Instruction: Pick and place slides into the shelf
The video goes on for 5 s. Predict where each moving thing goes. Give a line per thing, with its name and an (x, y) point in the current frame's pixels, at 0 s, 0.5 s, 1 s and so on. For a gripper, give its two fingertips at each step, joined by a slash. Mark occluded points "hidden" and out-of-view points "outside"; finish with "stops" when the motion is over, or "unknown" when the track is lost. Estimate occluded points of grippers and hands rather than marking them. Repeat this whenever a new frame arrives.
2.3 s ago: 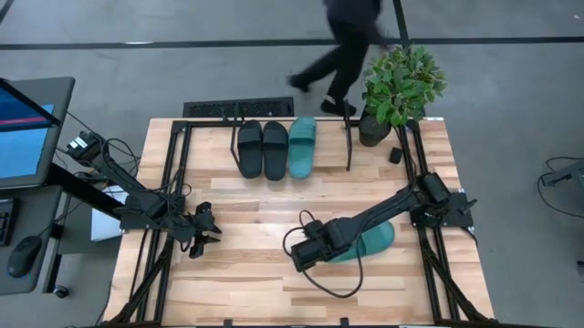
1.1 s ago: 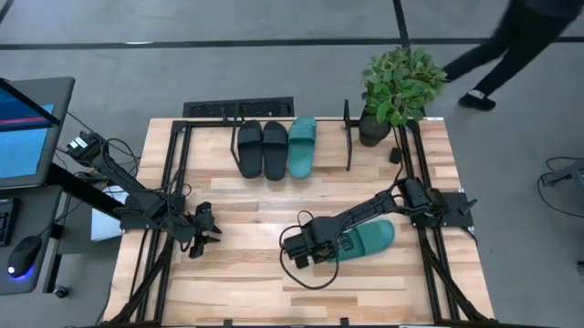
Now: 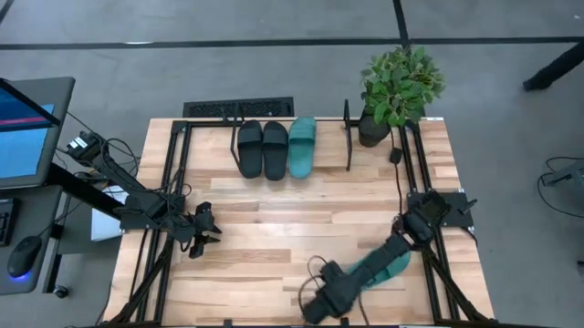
teal slide sandal: (376, 271) (360, 266) (342, 261) (331, 256) (319, 245) (304, 208) (300, 170) (305, 148) (324, 141) (337, 159) (338, 149)
robot's right gripper: (349, 289)/(349, 289) (357, 305)/(357, 305) (336, 300)/(337, 300) (341, 300)/(341, 300) (331, 277)/(331, 277) (310, 237)/(310, 237) (303, 202)/(303, 202) (306, 176)/(306, 176) (322, 168)/(322, 168) (339, 183)/(339, 183) (339, 173)/(339, 173)

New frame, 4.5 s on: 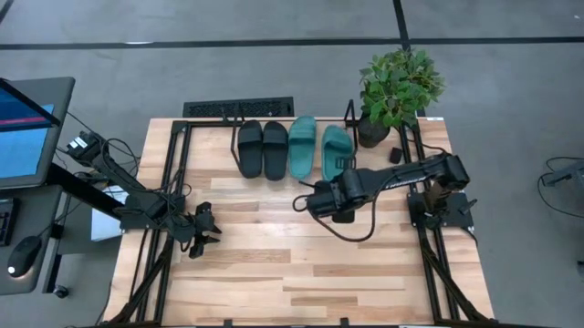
teal slide sandal: (337, 159) (338, 149) (336, 148) (335, 148) (334, 145) stops
robot's right gripper: (339, 183)/(339, 183) (339, 173)/(339, 173) (335, 162)/(335, 162) (337, 169)/(337, 169) (336, 170)/(336, 170) (333, 168)/(333, 168) (334, 176)/(334, 169) (325, 190)/(326, 177) (309, 230)/(309, 210) (320, 238)/(320, 223) (379, 310)/(361, 303)

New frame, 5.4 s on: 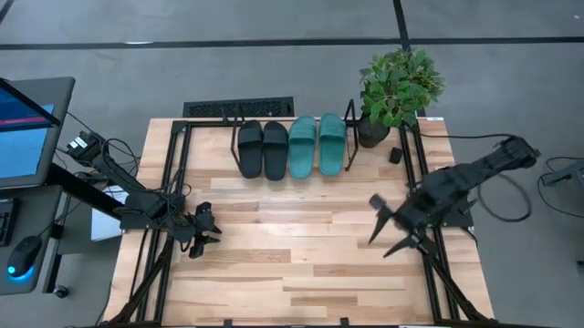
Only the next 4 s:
robot's right gripper: (383, 260)/(369, 248) (388, 244)/(377, 231) (384, 246)/(373, 234) (376, 244)/(367, 232) stops

